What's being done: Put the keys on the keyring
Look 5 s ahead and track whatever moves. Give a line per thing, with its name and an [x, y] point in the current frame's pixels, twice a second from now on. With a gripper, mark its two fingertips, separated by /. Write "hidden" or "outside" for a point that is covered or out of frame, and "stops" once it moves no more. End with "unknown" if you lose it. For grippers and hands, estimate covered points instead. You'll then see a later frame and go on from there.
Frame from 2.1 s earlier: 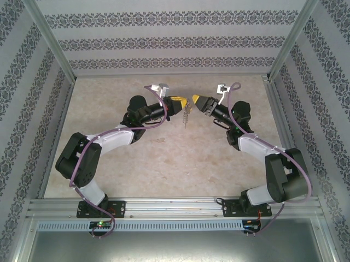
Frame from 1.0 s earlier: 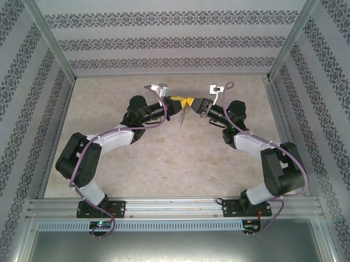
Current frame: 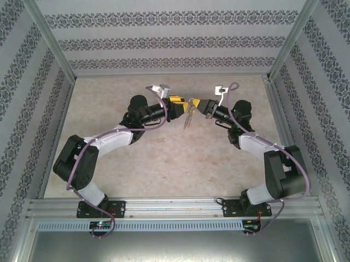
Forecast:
metal keyring holder with small rings: [189, 116] [190, 120] [191, 123] [192, 126] [189, 127] [190, 127] [192, 123] [191, 121] [193, 122] [191, 121] [189, 118]
key with yellow tag: [193, 110] [194, 114] [195, 119] [196, 124] [195, 121] [196, 121] [196, 117] [196, 115] [196, 114] [195, 114] [193, 113]
robot's left gripper: [184, 100]/[188, 104] [183, 94]/[189, 103] [188, 101]/[192, 108] [190, 106]/[192, 111] [192, 110]/[194, 114] [194, 112]/[194, 112] [193, 111]/[193, 111] [194, 107]/[194, 107] [194, 107]/[194, 107] [193, 105]/[193, 105] [191, 105]/[191, 105]
robot's right gripper: [194, 101]/[194, 101] [197, 104]/[197, 104] [196, 112]/[196, 111] [195, 113]/[195, 113] [195, 113]/[195, 113] [195, 113]/[197, 111] [205, 116]/[210, 113] [198, 120]/[204, 117] [195, 115]/[200, 112] [195, 115]/[195, 115] [188, 116]/[188, 116]

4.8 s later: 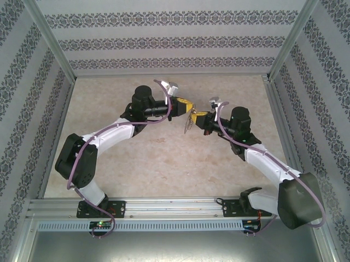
metal keyring holder with small rings: [189, 120] [189, 116] [188, 113] [189, 114] [189, 116] [191, 117] [194, 116] [194, 118] [191, 118] [191, 122] [192, 126]
robot's right gripper: [192, 116]/[192, 116] [188, 116]/[188, 116] [187, 114]/[187, 114] [187, 114]/[187, 114] [202, 115]/[206, 112] [200, 106]/[204, 105] [195, 101]/[197, 100] [195, 101]/[195, 100] [194, 100]/[194, 100] [195, 102]/[195, 102] [195, 109]/[195, 109]

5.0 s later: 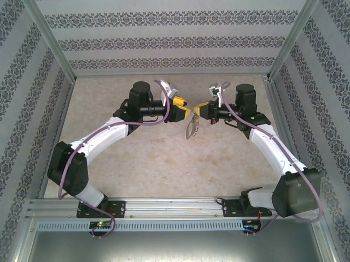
metal keyring holder with small rings: [192, 126] [192, 127] [191, 127] [190, 128] [193, 125] [192, 121] [191, 118] stops
key with yellow tag: [196, 120] [195, 120] [194, 120] [194, 120] [196, 117] [195, 113] [195, 111] stops
robot's left gripper: [187, 104]/[190, 111] [189, 110]/[191, 116] [191, 113]/[192, 117] [192, 113]/[193, 115] [194, 113]/[194, 113] [192, 110]/[192, 110] [193, 105]/[193, 105] stops
robot's right gripper: [195, 109]/[195, 109] [194, 111]/[194, 111] [193, 112]/[193, 112] [193, 111]/[193, 111] [193, 110]/[195, 108] [209, 108]/[215, 106] [198, 122]/[204, 120] [193, 121]/[200, 118] [193, 120]/[199, 117] [195, 122]/[206, 118] [200, 120]/[217, 118]

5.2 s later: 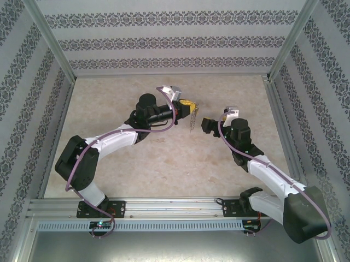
robot's right gripper: [205, 118]/[222, 118] [208, 119]/[226, 119] [206, 105]/[219, 107] [203, 103]/[207, 102] [202, 100]/[203, 99] [202, 100]/[203, 99] [202, 100]/[203, 99] [201, 105]/[202, 104] stops

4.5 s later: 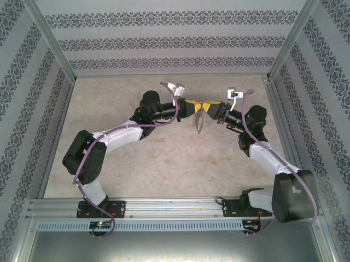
robot's left gripper: [200, 105]/[200, 105] [200, 105]/[200, 105] [197, 101]/[200, 104] [194, 98]/[196, 102] [196, 108]/[198, 111] [198, 110]/[199, 112] [199, 109]/[199, 109] [201, 108]/[202, 108] stops
robot's right gripper: [204, 104]/[204, 103] [203, 105]/[203, 105] [204, 106]/[204, 106] [202, 109]/[202, 109] [200, 111]/[201, 111] [200, 111]/[201, 111] [201, 110]/[201, 110] [209, 113]/[216, 111] [200, 122]/[209, 119] [200, 117]/[209, 114] [199, 115]/[205, 113]

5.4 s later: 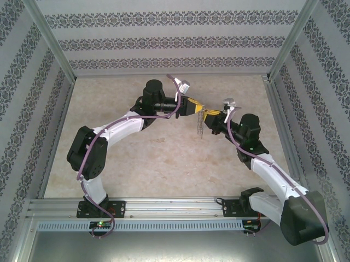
robot's left gripper: [202, 107]/[202, 107] [201, 107]/[201, 108] [201, 107]/[201, 107] [198, 109]/[198, 109] [197, 110]/[198, 110] stops

